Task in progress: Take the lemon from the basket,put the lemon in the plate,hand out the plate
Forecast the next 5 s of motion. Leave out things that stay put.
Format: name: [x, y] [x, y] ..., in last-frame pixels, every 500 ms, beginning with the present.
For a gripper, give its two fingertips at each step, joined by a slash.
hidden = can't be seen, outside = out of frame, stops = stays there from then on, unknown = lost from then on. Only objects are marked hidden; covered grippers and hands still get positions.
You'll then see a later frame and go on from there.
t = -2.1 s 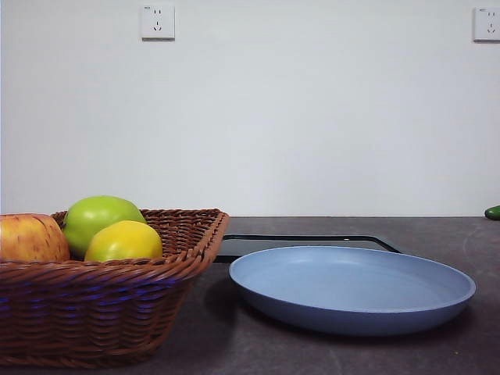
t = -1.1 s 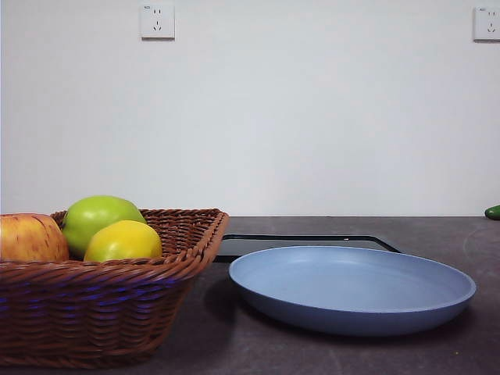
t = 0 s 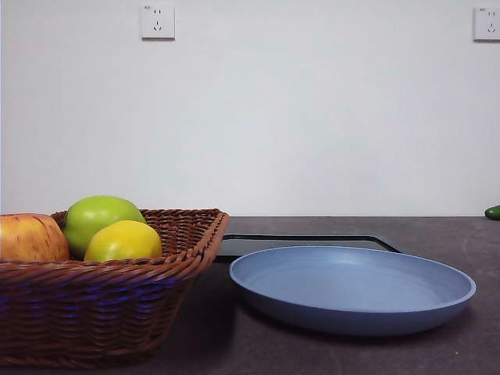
yellow lemon: [123, 250] [123, 250] [123, 250] [123, 250] [123, 250] [123, 250] [126, 250] [133, 232] [203, 186] [305, 138] [328, 134]
blue plate: [352, 290] [352, 290] [352, 290] [356, 283] [370, 252] [381, 160] [388, 131] [394, 137] [381, 147] [357, 155] [351, 165]
left gripper: outside [40, 29]/[73, 3] [45, 59]/[81, 15] [47, 64]/[84, 19] [50, 86]/[93, 38] [90, 187]/[150, 153] [95, 256]/[164, 242] [102, 233]/[171, 235] [172, 188]/[241, 185] [271, 152]/[346, 138] [293, 118]/[367, 87]
right gripper: outside outside [448, 188]/[487, 209] [424, 259]/[461, 274] [450, 238]/[463, 247] [466, 151]/[474, 159] [478, 123]/[485, 130] [484, 126]/[492, 134] [471, 136]/[479, 143] [445, 148]/[453, 154] [439, 157]/[447, 162]

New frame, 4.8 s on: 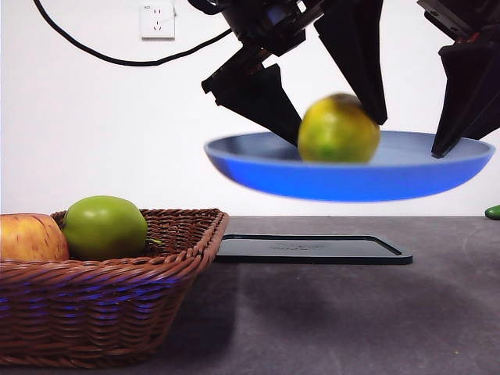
yellow lemon: [338, 131] [316, 138] [307, 182] [288, 213] [280, 226] stops
blue plate: [349, 165] [353, 166] [348, 193] [327, 223] [318, 236] stops
left gripper: [304, 145]/[383, 122] [280, 86]/[348, 45] outside outside outside [207, 9]/[246, 0] [126, 5]/[161, 0] [35, 28]/[67, 0] [25, 39]/[56, 0] outside outside
right gripper: [437, 156]/[445, 162] [441, 158]/[449, 163] [422, 188]/[428, 190] [392, 218]/[397, 221] [388, 210]/[407, 219] [400, 104]/[437, 84] [425, 21]/[467, 1] [469, 37]/[496, 51] [483, 39]/[498, 60] stops

